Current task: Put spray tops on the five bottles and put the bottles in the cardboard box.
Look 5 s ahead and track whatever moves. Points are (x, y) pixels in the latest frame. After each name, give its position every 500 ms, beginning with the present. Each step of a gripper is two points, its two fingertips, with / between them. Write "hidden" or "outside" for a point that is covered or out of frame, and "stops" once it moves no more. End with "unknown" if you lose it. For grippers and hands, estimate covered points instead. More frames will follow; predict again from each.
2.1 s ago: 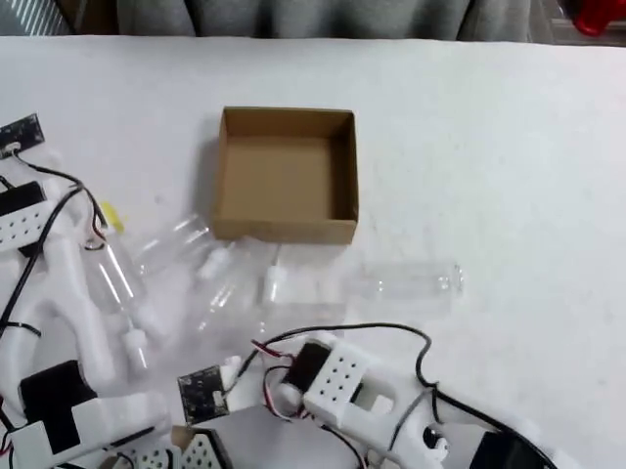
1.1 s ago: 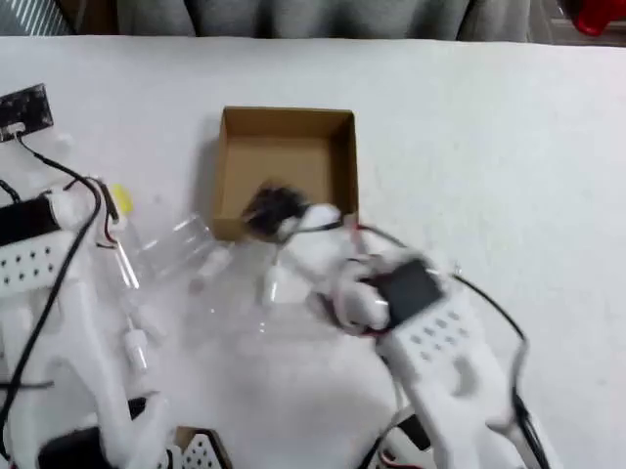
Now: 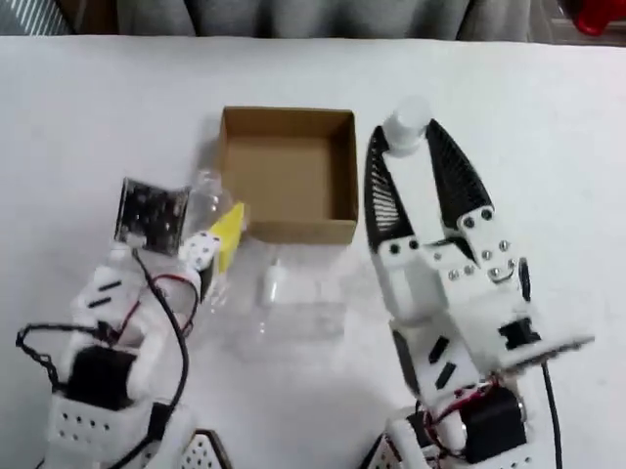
clear plastic bottle: (207, 215) (219, 219) (218, 228) (221, 232) stops
white spray top: (407, 129) (299, 77) (246, 102) (230, 90) (218, 98) (204, 115) (202, 123) (202, 125) (202, 131) (202, 143) (221, 150)
left gripper: (189, 190)/(243, 202) (203, 185)/(257, 197) (202, 189)/(255, 207) (207, 194)/(259, 210) (210, 196)/(261, 210) stops
right gripper: (378, 126)/(431, 119) (273, 83)/(321, 68) (221, 104)/(264, 84) (204, 95)/(247, 75) (191, 102)/(232, 81) (178, 115)/(218, 93) (176, 122)/(214, 100) (176, 125)/(214, 103) (178, 131)/(213, 109) (180, 148)/(213, 125) (202, 157)/(235, 143)

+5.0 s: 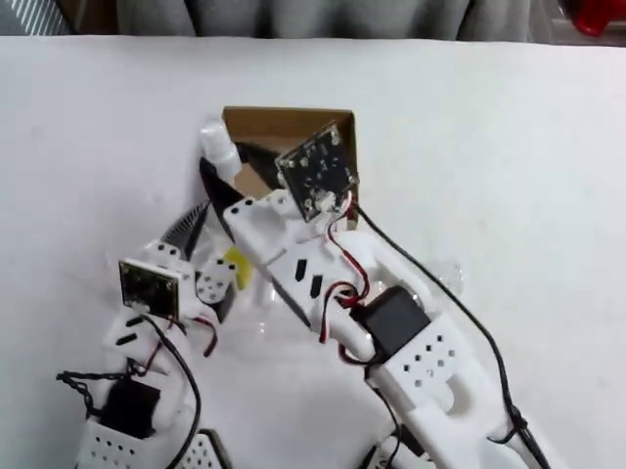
clear plastic bottle: (225, 234) (225, 234) (227, 232) (226, 231) (226, 231) (226, 231) (225, 231) (228, 218) (236, 186) (241, 179) (243, 192)
white spray top: (221, 150) (223, 156) (234, 167) (224, 174) (221, 175) (219, 174) (216, 173) (217, 159) (224, 122) (224, 111) (230, 127)
left gripper: (211, 198)/(263, 212) (211, 197)/(263, 212) (212, 196)/(262, 210) (210, 196)/(261, 210) (209, 196)/(261, 210) (207, 195)/(259, 209) (204, 195)/(257, 207) (205, 182)/(258, 193) (211, 149)/(264, 159) (214, 141)/(266, 148) (217, 154)/(273, 165)
right gripper: (202, 157)/(235, 143) (204, 163)/(237, 149) (217, 156)/(252, 137) (260, 124)/(276, 118) (257, 130)/(268, 126) (269, 151)/(278, 148) (287, 174)/(296, 171) (285, 202)/(293, 199) (252, 236)/(259, 233) (238, 248)/(245, 243) (244, 250)/(251, 244)

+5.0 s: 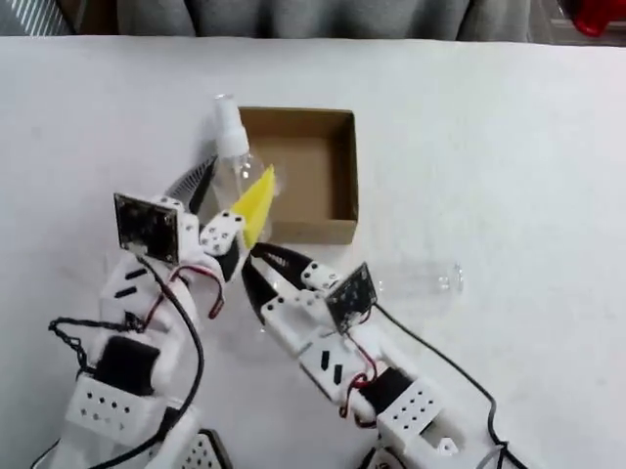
clear plastic bottle: (243, 192) (242, 202) (240, 208) (238, 213) (236, 215) (246, 213) (256, 219) (243, 183) (235, 145) (242, 117) (248, 115)
white spray top: (230, 127) (229, 141) (227, 149) (225, 158) (225, 162) (231, 158) (237, 175) (220, 147) (212, 110) (222, 76) (236, 71)
left gripper: (217, 154)/(273, 165) (217, 167)/(272, 178) (214, 172)/(269, 185) (211, 177)/(267, 191) (210, 179)/(265, 194) (218, 176)/(276, 190) (225, 188)/(285, 203) (208, 156)/(268, 163) (202, 120)/(258, 122) (214, 96)/(263, 99) (226, 95)/(270, 99)
right gripper: (244, 250)/(251, 244) (243, 251)/(250, 245) (244, 250)/(251, 244) (245, 249)/(252, 243) (252, 239)/(260, 234) (244, 249)/(252, 243) (243, 251)/(251, 246) (245, 250)/(253, 245) (266, 238)/(273, 234) (316, 209)/(324, 207) (315, 209)/(323, 207)

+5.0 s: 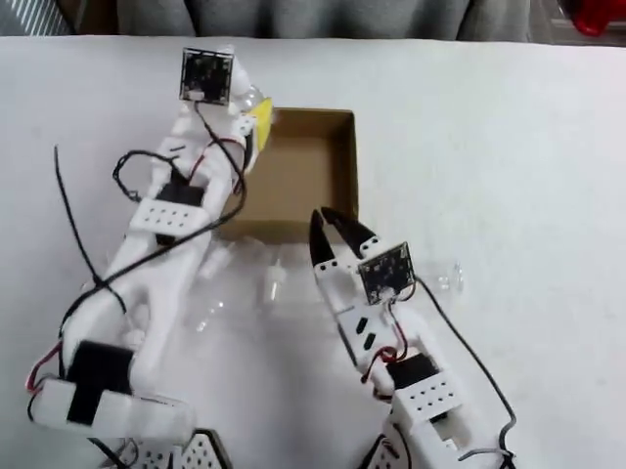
left gripper: (226, 95)/(270, 99) (233, 97)/(274, 101) (218, 96)/(258, 98) (219, 95)/(259, 97) (221, 89)/(261, 89) (224, 88)/(263, 89) (226, 89)/(265, 92) (227, 91)/(266, 89) (227, 91)/(266, 90) (226, 90)/(269, 97) (224, 94)/(279, 114)
right gripper: (315, 209)/(323, 207) (315, 209)/(323, 207) (307, 217)/(314, 214) stops

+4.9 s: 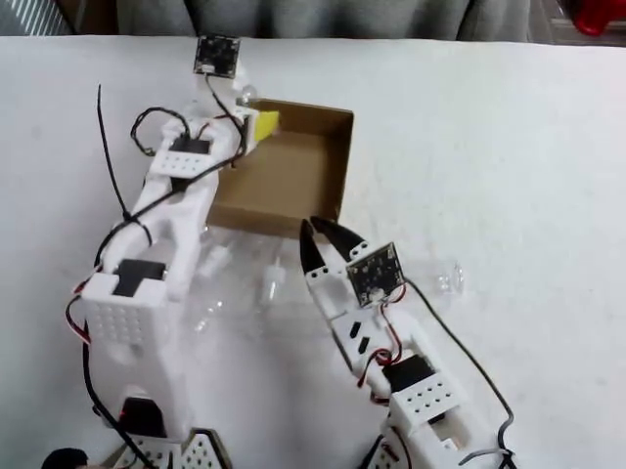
left gripper: (224, 94)/(279, 113) (223, 94)/(279, 115) (197, 107)/(263, 130) (170, 120)/(247, 146) (148, 179)/(231, 200) (115, 251)/(197, 268) (120, 271)/(177, 274) (125, 275)/(164, 276) (137, 272)/(177, 277) (149, 264)/(187, 270) (116, 255)/(153, 264)

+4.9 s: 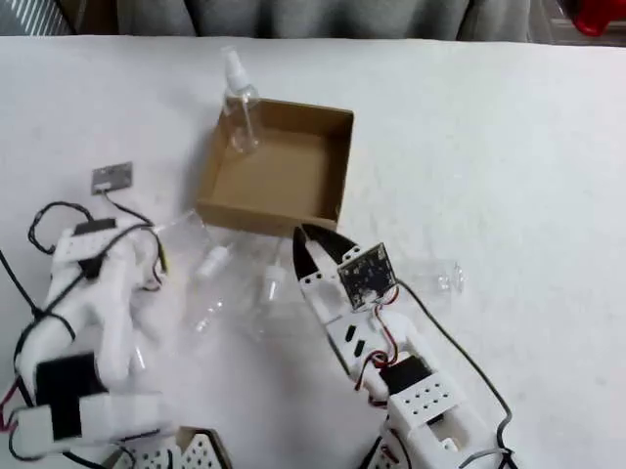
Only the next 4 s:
clear plastic bottle: (169, 241) (159, 232) stops
left gripper: (127, 257)/(164, 262) (70, 247)/(110, 273) stops
right gripper: (296, 227)/(303, 224) (296, 227)/(303, 224) (256, 223)/(263, 219) (216, 219)/(223, 214) (192, 214)/(200, 209) (179, 208)/(190, 203) (166, 203)/(180, 197) (163, 211)/(177, 205) (158, 217)/(170, 210)

